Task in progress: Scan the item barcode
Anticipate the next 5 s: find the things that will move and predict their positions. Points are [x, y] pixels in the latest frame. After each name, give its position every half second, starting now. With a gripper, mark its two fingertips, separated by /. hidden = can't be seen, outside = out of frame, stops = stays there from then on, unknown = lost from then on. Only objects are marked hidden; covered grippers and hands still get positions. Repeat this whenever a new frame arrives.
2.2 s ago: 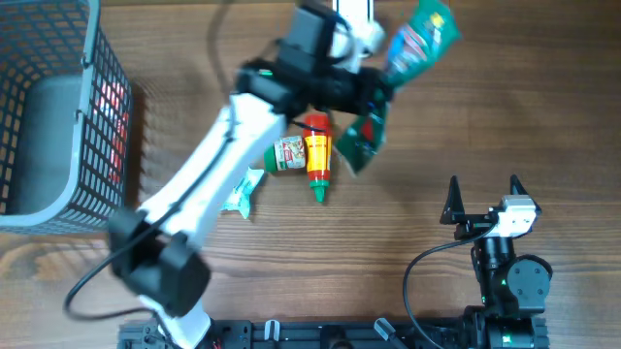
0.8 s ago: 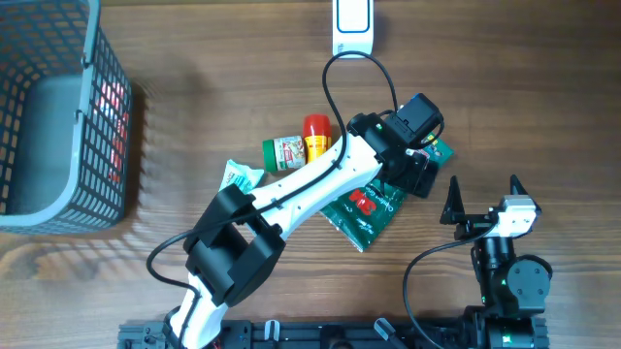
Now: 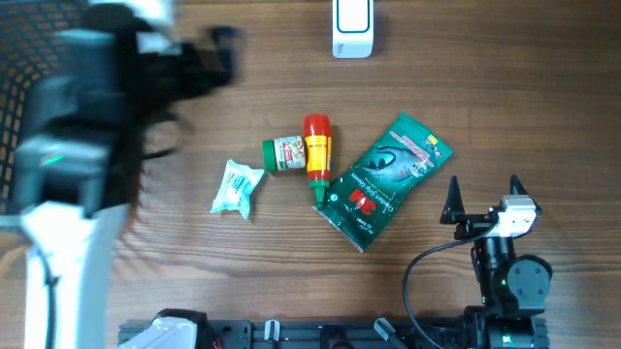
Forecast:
red stick sachet: hidden [117, 153] [118, 146] [120, 147] [119, 151] [97, 158] [85, 155] [85, 158] hidden [76, 171] [76, 171]
robot's left gripper: [168, 50]/[227, 35] [15, 162]/[34, 107] [53, 168]/[81, 130] [88, 159]/[124, 136] [85, 153]/[127, 137] [58, 177]/[90, 150] [36, 153]/[69, 115] [83, 181]/[110, 151] [94, 177]/[94, 177] [20, 126]/[20, 126] [5, 161]/[39, 112]

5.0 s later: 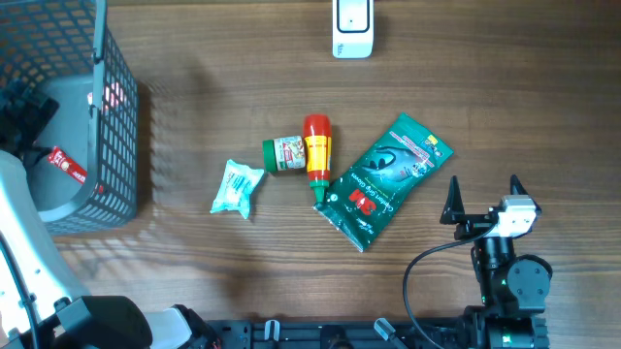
red stick sachet: [76, 171] [80, 180] [80, 180] [80, 180] hidden hidden [94, 167] stops
robot's left gripper: [4, 157]/[39, 109] [46, 217]/[59, 167] [64, 221]/[76, 175] [79, 192]/[80, 189] [84, 179]/[84, 179] [80, 157]/[80, 157] [65, 171]/[79, 142] [68, 182]/[89, 145] [63, 175]/[90, 140] [69, 172]/[95, 153] [79, 169]/[95, 157]

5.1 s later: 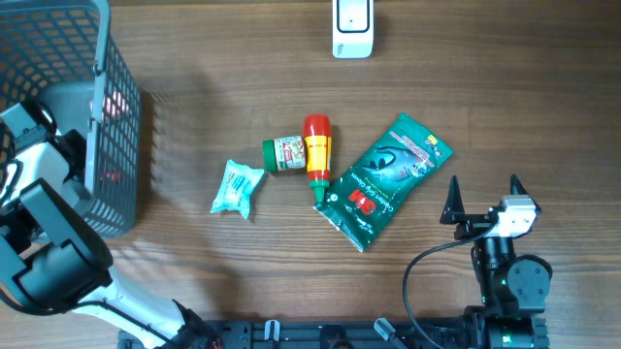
red stick sachet: [93, 168] [93, 161] [62, 120] [66, 109] [210, 136] [285, 199] [292, 203] stops
robot's left gripper: [82, 166]/[84, 164] [86, 155]/[86, 155] [36, 111]/[36, 111] [9, 85]/[9, 85] [222, 108]/[222, 108] [282, 189]/[282, 189] [291, 199]/[291, 199] [295, 198]/[295, 198] [297, 199]/[298, 199] [316, 187]/[316, 187] [321, 182]/[321, 182]

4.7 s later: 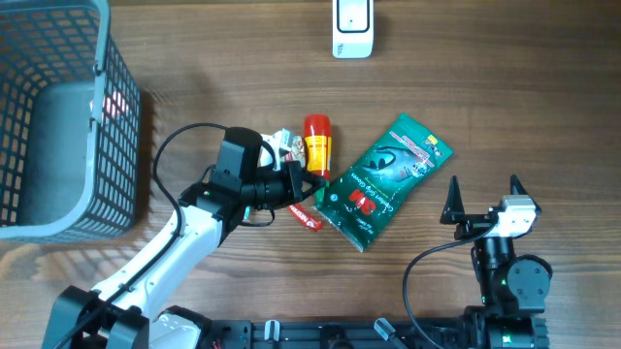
small red and white pack: [109, 104] [109, 104] [109, 104] [109, 104] [109, 104] [109, 104] [110, 103] [113, 102] [118, 104] [117, 116] [114, 119]
robot's left gripper: [322, 183]/[322, 183] [321, 182]/[321, 182] [319, 166]/[319, 166] [287, 86]/[287, 86] [76, 41]/[76, 41] [14, 108]/[14, 108] [106, 106]/[106, 106] [120, 128]/[117, 102] [124, 114]/[124, 114] [108, 128]/[108, 128] [44, 108]/[44, 94]

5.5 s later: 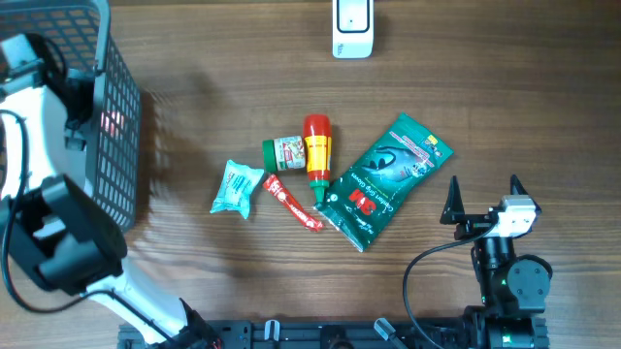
red stick sachet: [292, 203] [292, 203] [292, 203] [292, 203] [292, 203] [292, 203] [292, 203] [291, 204] [288, 208] [286, 211] [284, 213]
small red and white pack: [112, 122] [114, 122] hidden [40, 142] [27, 124] [151, 149] [270, 198] [292, 204] [293, 199] [295, 195] [296, 192]
robot's left gripper: [95, 140]/[105, 94] [113, 148]/[124, 107] [115, 137]/[118, 129] [65, 155]/[68, 147] [7, 136]/[8, 125] [169, 137]/[173, 132] [272, 209]/[279, 205] [289, 209]/[295, 206] [285, 183]/[291, 180] [295, 175]/[295, 175] [312, 183]/[312, 183]

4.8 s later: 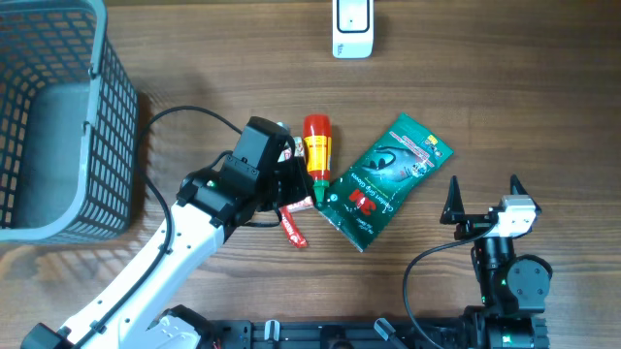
robot's left gripper: [310, 182]/[310, 182] [304, 190]/[304, 190] [293, 192]/[293, 192] [308, 183]/[308, 183] [307, 83]/[307, 83] outside [243, 3]/[243, 3] [127, 52]/[128, 52] outside outside outside
robot's right gripper: [454, 177]/[510, 176] [454, 177]/[510, 176] [454, 177]/[510, 176] [454, 177]/[510, 176] [454, 177]/[510, 176] [454, 177]/[510, 176] [454, 177]/[510, 176] [454, 177]/[510, 176] [445, 178]/[492, 176] [423, 192]/[415, 203] [411, 205]/[411, 205]

